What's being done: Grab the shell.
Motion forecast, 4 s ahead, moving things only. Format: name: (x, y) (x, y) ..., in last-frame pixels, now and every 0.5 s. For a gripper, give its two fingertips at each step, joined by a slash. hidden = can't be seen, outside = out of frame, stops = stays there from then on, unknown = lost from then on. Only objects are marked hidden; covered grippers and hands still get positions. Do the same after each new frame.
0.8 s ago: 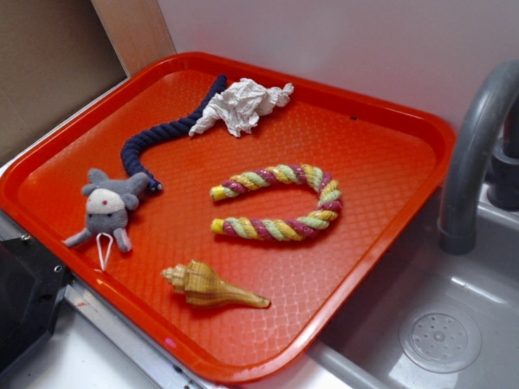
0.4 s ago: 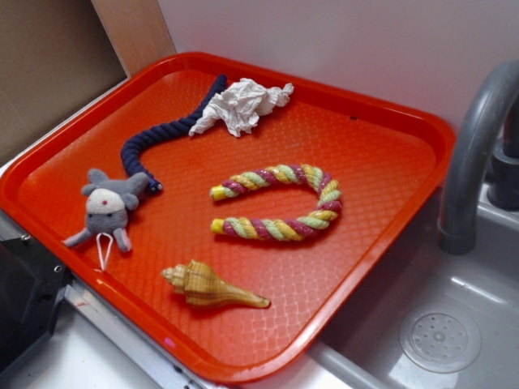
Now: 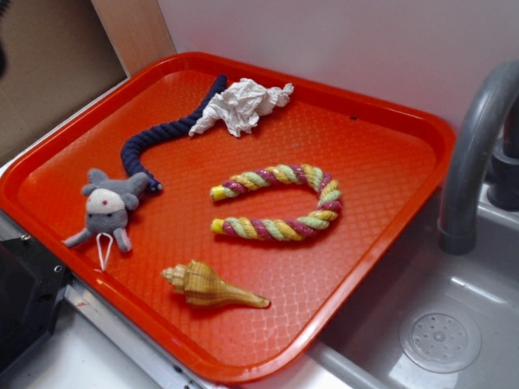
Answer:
tan spiral seashell: (210, 288) (210, 288) (210, 288) (210, 288) (209, 287) (204, 277) (192, 229) (172, 159) (147, 88)
robot's right gripper: (10, 32)/(26, 59) (156, 98)/(148, 141) (217, 184)/(198, 239) (230, 239)/(208, 299) (242, 266)/(219, 326) (239, 279)/(228, 315) (221, 260)/(212, 294) (213, 161)/(213, 192) (162, 45)/(171, 69)

